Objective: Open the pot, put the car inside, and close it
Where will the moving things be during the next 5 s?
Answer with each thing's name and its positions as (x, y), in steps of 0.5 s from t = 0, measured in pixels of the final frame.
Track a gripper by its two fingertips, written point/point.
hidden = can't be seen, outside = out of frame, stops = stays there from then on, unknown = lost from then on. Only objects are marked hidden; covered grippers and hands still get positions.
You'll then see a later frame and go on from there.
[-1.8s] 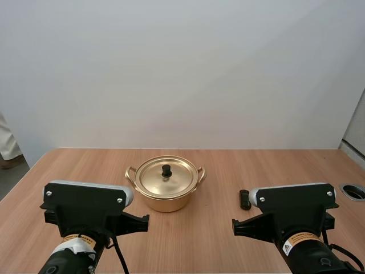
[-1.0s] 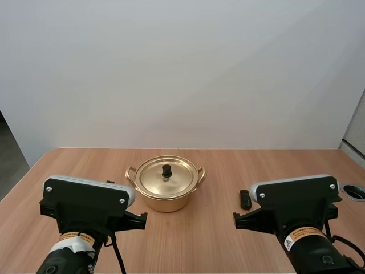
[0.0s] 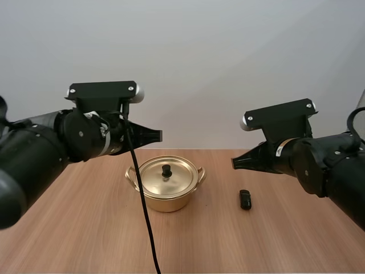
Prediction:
gold pot lid: (167, 176) (167, 176) (167, 176) (167, 176) (167, 176) (167, 176) (164, 171) (157, 154) (142, 91) (145, 29) (150, 27)
black toy car: (245, 200) (245, 200) (245, 200) (245, 200) (245, 200) (245, 200) (247, 195) (250, 177) (227, 148) (180, 163) (167, 174)
robot's left gripper: (133, 134)/(133, 134) (158, 149)/(179, 157) (165, 152)/(183, 163) (160, 158)/(178, 168) (158, 163)/(175, 173) (159, 162)/(175, 172) (163, 165)/(171, 170) (155, 142)/(163, 147) (133, 82)/(144, 86) (134, 7)/(148, 11) outside/(150, 2)
robot's right gripper: (263, 152)/(264, 152) (242, 168)/(267, 161) (238, 180)/(262, 174) (237, 188)/(260, 181) (237, 189)/(259, 183) (235, 199)/(256, 194) (240, 201)/(251, 198) (242, 177)/(254, 174) (223, 140)/(235, 136) (164, 163)/(174, 156) (159, 183)/(173, 173)

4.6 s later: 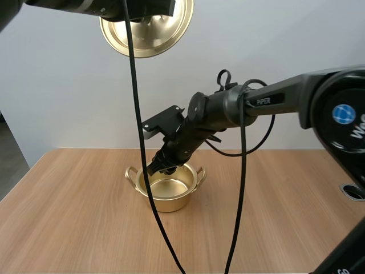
gold pot lid: (147, 17) (151, 30) (156, 43) (161, 83) (167, 141) (165, 162) (166, 171) (167, 176) stops
black toy car: (169, 167) (167, 176) (165, 184) (164, 188) (164, 190) (163, 188) hidden hidden hidden hidden hidden
robot's left gripper: outside/(148, 2) outside/(151, 2) (140, 10)/(154, 14) (152, 90)/(163, 93) (164, 142)/(173, 145) (162, 150)/(170, 154) (162, 159)/(170, 163) (159, 153)/(174, 160) (160, 86)/(160, 86) (145, 44)/(145, 44) (143, 107)/(143, 107)
robot's right gripper: (160, 169)/(170, 162) (159, 182)/(174, 171) (208, 133)/(208, 133) (247, 109)/(247, 109) (246, 109)/(246, 109) (246, 109)/(246, 109) (246, 109)/(246, 109) (246, 109)/(246, 109) (240, 104)/(240, 104) (248, 72)/(248, 72) (247, 85)/(247, 85)

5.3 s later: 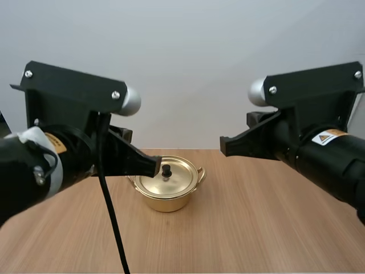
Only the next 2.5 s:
robot's left gripper: (128, 135)/(128, 135) (125, 162)/(125, 162) (123, 180)/(123, 180) (119, 179)/(119, 179) (123, 194)/(123, 194) (122, 192)/(122, 192)
robot's right gripper: (252, 118)/(252, 118) (254, 138)/(254, 138) (263, 144)/(263, 144) (275, 160)/(275, 160) (272, 189)/(272, 189) (274, 203)/(274, 203)

